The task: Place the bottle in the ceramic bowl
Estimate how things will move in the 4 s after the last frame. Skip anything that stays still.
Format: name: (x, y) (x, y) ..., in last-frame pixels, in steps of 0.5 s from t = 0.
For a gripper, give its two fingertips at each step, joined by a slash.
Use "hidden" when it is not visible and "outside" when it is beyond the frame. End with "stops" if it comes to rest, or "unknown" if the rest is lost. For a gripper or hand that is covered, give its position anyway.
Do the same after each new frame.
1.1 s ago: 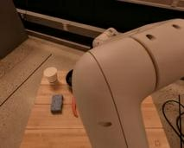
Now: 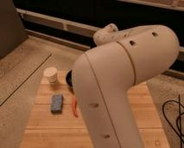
robot's right gripper: (104, 53)/(105, 53) (102, 54)/(103, 54) (100, 55)/(101, 56) (98, 56)/(102, 57) (93, 56)/(107, 59) (93, 56)/(108, 60) (94, 56)/(109, 60) (101, 58)/(117, 63) (111, 62)/(128, 68)

